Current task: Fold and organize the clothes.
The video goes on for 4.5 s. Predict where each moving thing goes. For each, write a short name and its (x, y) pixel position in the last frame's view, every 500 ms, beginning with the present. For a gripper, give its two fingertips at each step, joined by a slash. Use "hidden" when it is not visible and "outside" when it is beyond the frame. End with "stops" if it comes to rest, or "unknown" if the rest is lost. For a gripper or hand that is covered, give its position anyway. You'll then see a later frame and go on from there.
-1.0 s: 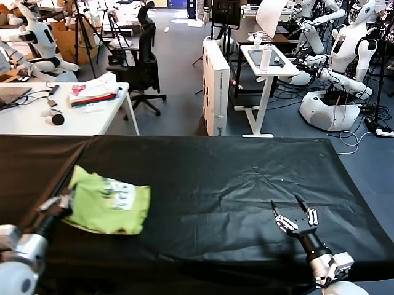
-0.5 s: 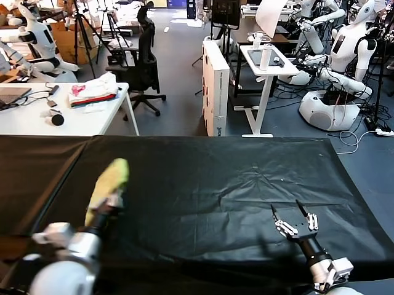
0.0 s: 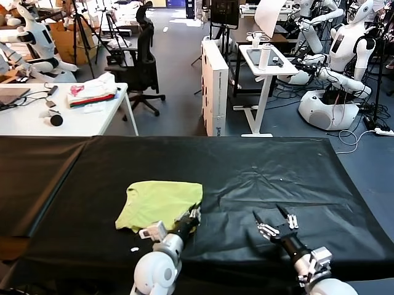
lime green T-shirt: (161, 206) (162, 206) (163, 207) (177, 207) (200, 206) (218, 205) stops
robot's left gripper: (199, 206)/(202, 205) (180, 180)/(201, 178) (157, 177)/(179, 176) (149, 180)/(171, 178) (132, 179)/(154, 175) (124, 179)/(146, 176) (109, 185)/(135, 187) (96, 217)/(125, 219) (94, 240)/(123, 242) (91, 261)/(120, 262)
robot's right gripper: (275, 203)/(252, 210) (235, 211)/(215, 215) (206, 215)/(188, 219) (203, 215)/(202, 215) (239, 206)/(237, 206) (267, 201)/(257, 202) (316, 199)/(286, 202) (316, 247)/(284, 249) (306, 257)/(276, 260) (305, 255)/(274, 259)

